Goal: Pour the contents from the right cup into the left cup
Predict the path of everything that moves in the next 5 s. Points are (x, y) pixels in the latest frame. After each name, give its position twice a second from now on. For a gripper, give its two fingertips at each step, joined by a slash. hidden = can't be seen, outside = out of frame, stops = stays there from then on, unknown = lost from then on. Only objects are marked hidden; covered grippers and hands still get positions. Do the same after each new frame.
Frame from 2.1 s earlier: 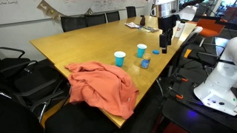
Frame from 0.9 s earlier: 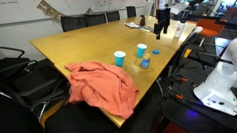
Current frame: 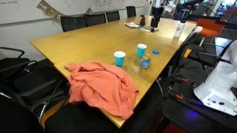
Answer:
teal plastic cup: (141, 50) (141, 50) (141, 50) (141, 50) (141, 50) (139, 49) (136, 46) (132, 37) (133, 34) (133, 38) (125, 40)
gripper: (155, 28)/(152, 31) (151, 32)/(149, 35) (146, 37)/(144, 41) (145, 42)/(143, 45) (141, 44)/(141, 46) (138, 45)/(138, 46) (136, 42)/(136, 42) (132, 32)/(132, 32) (133, 28)/(133, 28) (133, 33)/(132, 33) (124, 35)/(124, 36)

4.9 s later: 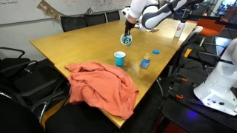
teal plastic cup: (126, 40) (120, 40) (118, 39) (118, 40) (116, 44) (116, 44) (118, 44) (120, 44) (122, 43) (123, 40) (122, 38)
gripper: (125, 35)/(125, 36) (119, 36)/(119, 36) (117, 34)/(117, 35) (117, 35)/(117, 35) (114, 41)/(114, 41) (113, 40)/(113, 40) (115, 39)/(115, 40) (118, 41)/(119, 41) (120, 42)/(120, 42) (120, 40)/(120, 41) (120, 39)/(120, 39)

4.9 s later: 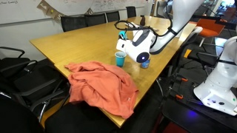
teal plastic cup: (123, 38) (122, 37) (123, 35) (126, 28) (128, 26) (129, 29) (129, 34) (130, 40) (130, 46) stops
gripper: (120, 39)/(120, 40) (119, 38)/(119, 39) (120, 35)/(120, 36) (125, 24)/(125, 24) (129, 20)/(129, 21) (130, 24)/(130, 25) (132, 29)/(131, 29) (133, 35)/(132, 35) (134, 43)/(134, 43) stops

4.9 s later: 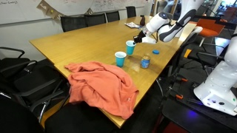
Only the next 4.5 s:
gripper: (134, 44)/(134, 44) (135, 45)/(134, 45) (135, 46)/(135, 46) (137, 46)/(137, 46) (138, 44)/(137, 44) (137, 45)/(136, 45) (136, 46)/(135, 46) (136, 46)/(136, 46) (137, 43)/(133, 43) (137, 30)/(131, 32)

